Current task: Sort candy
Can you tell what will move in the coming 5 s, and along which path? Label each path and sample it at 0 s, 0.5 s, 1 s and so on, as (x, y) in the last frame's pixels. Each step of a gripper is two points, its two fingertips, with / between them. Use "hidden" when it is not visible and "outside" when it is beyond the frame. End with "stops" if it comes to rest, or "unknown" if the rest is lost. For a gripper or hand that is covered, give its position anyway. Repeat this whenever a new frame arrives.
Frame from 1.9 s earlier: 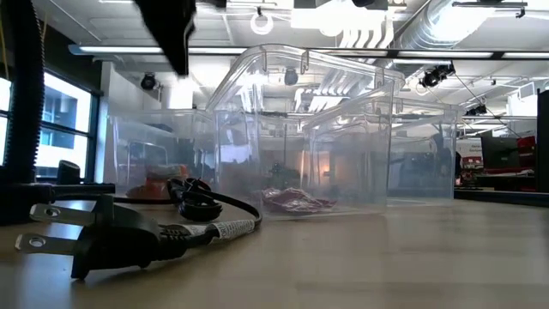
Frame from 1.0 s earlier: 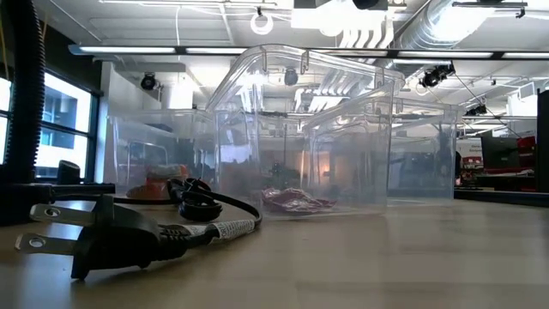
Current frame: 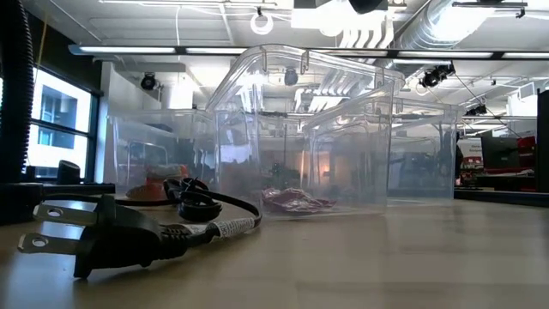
pink candy packet: hidden hidden hidden hidden hidden hidden hidden hidden (11, 19) (188, 4) (294, 26)
robot's left gripper: outside outside outside outside outside outside outside outside outside outside (293, 41)/(296, 40)

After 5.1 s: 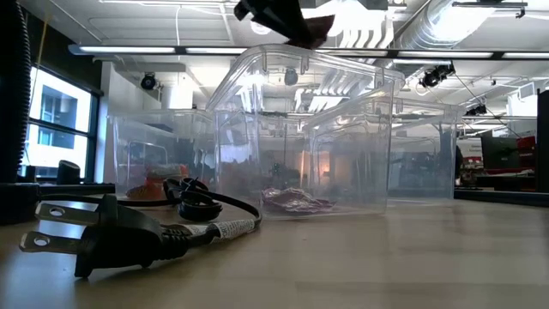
pink candy packet: (310, 33) (300, 94) (290, 155) (284, 192) stops
robot's left gripper: (301, 39)/(306, 38) (258, 41)/(266, 31) outside outside outside outside outside outside outside outside (388, 22)/(388, 22)

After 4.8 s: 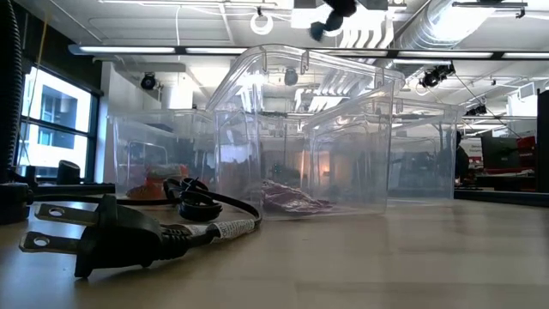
blue lollipop: (319, 30) (373, 57) (386, 101) (398, 197) stops
robot's left gripper: (349, 14)/(349, 14) (371, 49)/(372, 49) (366, 79)/(382, 73) outside outside outside outside outside outside outside outside

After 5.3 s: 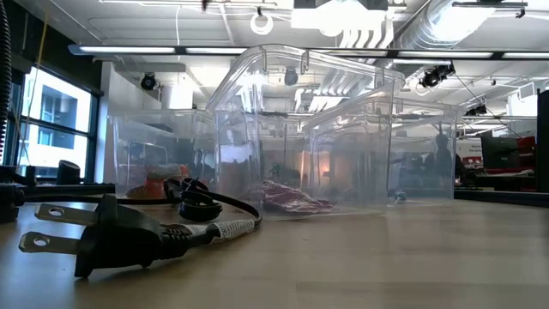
blue lollipop: (398, 197) (398, 197) (398, 197) (398, 197) (407, 197) (418, 196) stops
orange candy packet: (204, 3) (195, 97) (187, 138) (179, 166) (176, 177) stops
clear plastic bin: (304, 134) (304, 134) (303, 134) (303, 135) (299, 141) (292, 148) (286, 152) stops
clear plastic bin: (384, 152) (384, 152) (384, 152) (384, 152) (394, 153) (407, 154) stops
robot's left gripper: outside (194, 80)/(196, 81) (190, 75)/(198, 75) outside outside outside outside outside outside (205, 54)/(201, 50) (185, 87)/(180, 82)
robot's right gripper: outside outside outside (314, 43)/(314, 43) (256, 84)/(256, 84) (248, 108)/(248, 108) (254, 29)/(254, 29) outside (312, 46)/(312, 46) (300, 42)/(300, 42) outside

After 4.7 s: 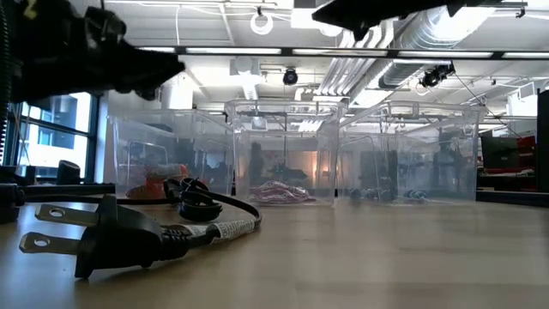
blue lollipop: (417, 196) (417, 196) (418, 192) (420, 186) (441, 193) (456, 197) (456, 197) (449, 197) (430, 196) (411, 194) (411, 194)
clear plastic bin: (408, 154) (408, 154) (412, 153) (418, 152) (420, 149) (420, 149) (420, 149) (416, 151) (405, 155) (392, 158) (392, 158)
robot's left gripper: (186, 64)/(181, 58) (185, 94)/(180, 90) (185, 94)/(180, 92) (185, 93)/(180, 91) (185, 93)/(180, 91) (185, 93)/(180, 91) (185, 93)/(180, 91) (185, 93)/(180, 91) (185, 93)/(180, 91) (185, 93)/(180, 91) (176, 76)/(170, 73)
robot's right gripper: (308, 24)/(308, 24) outside (356, 61)/(356, 61) (383, 96)/(383, 96) (391, 107)/(391, 107) (383, 73)/(383, 73) outside (512, 9)/(512, 9) (438, 76)/(438, 76) (410, 112)/(409, 112) (423, 115)/(423, 115)

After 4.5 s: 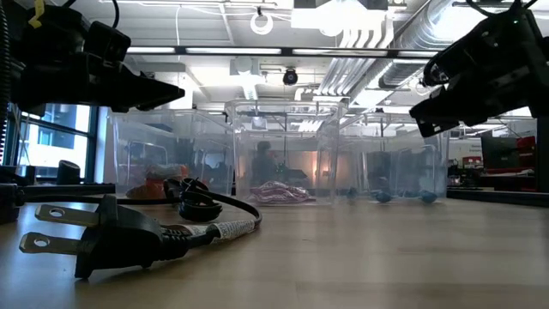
robot's left gripper: (185, 93)/(180, 91) (176, 76)/(170, 73) (152, 19)/(146, 14) outside outside outside (138, 71)/(129, 66) stops
robot's right gripper: (410, 112)/(409, 112) (423, 115)/(423, 115) (441, 84)/(441, 84) (454, 35)/(454, 35) (454, 43)/(454, 43) (453, 53)/(453, 53) (453, 54)/(453, 54) (453, 54)/(453, 54) (453, 55)/(453, 55) (460, 55)/(460, 55) (460, 55)/(460, 55)

